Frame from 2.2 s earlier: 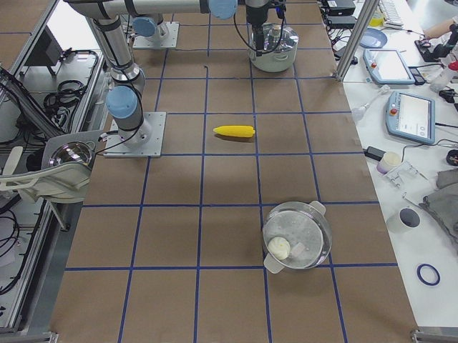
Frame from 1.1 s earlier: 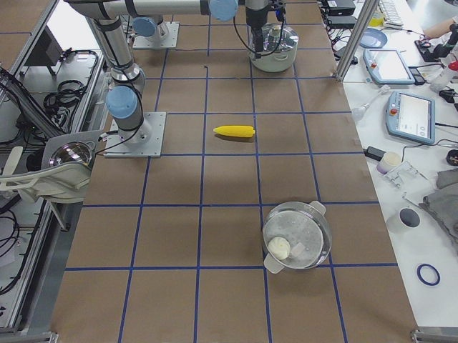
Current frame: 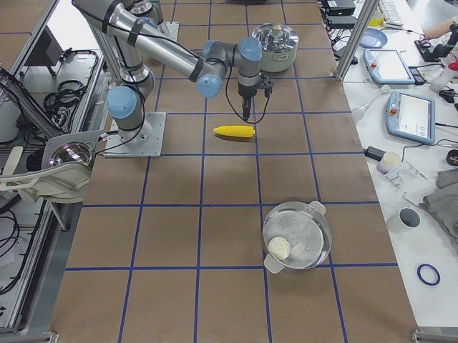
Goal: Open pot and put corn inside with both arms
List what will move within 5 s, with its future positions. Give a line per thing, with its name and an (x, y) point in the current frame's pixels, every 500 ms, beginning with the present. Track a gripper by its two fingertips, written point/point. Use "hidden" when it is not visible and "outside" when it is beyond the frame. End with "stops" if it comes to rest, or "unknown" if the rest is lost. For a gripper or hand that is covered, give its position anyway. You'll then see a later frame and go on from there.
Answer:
yellow corn cob: (234, 131) (234, 131) (234, 131) (234, 131) (236, 131) (241, 122) (246, 110) (260, 69) (271, 39) (273, 38) (275, 36)
glass pot lid: (275, 36) (275, 36) (275, 36) (275, 36) (275, 36) (278, 32) (283, 27) (282, 13) hidden hidden hidden
robot's left gripper: outside outside outside (265, 11)/(268, 19) (274, 24)/(277, 33) (275, 27)/(276, 36) (281, 22)/(281, 28) (285, 1)/(285, 6) outside/(273, 1) (262, 11)/(260, 15) (256, 16)/(253, 21)
robot's right gripper: (247, 105)/(246, 120) (240, 120)/(239, 134) (239, 124)/(238, 138) (240, 126)/(239, 139) (241, 129)/(240, 138) (245, 127)/(244, 133) (251, 113)/(251, 119) (265, 72)/(266, 77) (278, 37)/(279, 41) (283, 26)/(283, 31) (281, 32)/(281, 37)

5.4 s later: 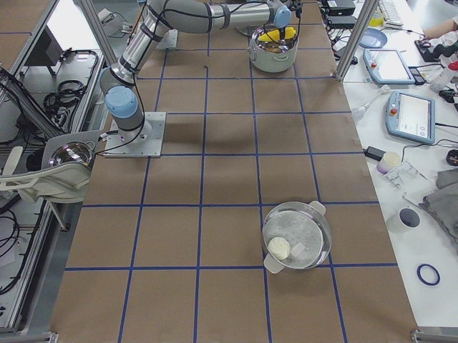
yellow corn cob: (277, 35) (276, 39) (276, 44) (276, 48) stops
robot's left gripper: (262, 5)/(257, 12) outside outside outside outside outside outside outside outside stops
robot's right gripper: (282, 35)/(282, 40) (281, 39)/(281, 44) (280, 33)/(281, 46) (281, 27)/(283, 39) (279, 38)/(283, 51) (261, 45)/(264, 59) (249, 40)/(251, 54) (251, 39)/(254, 53) (255, 38)/(258, 52) stops

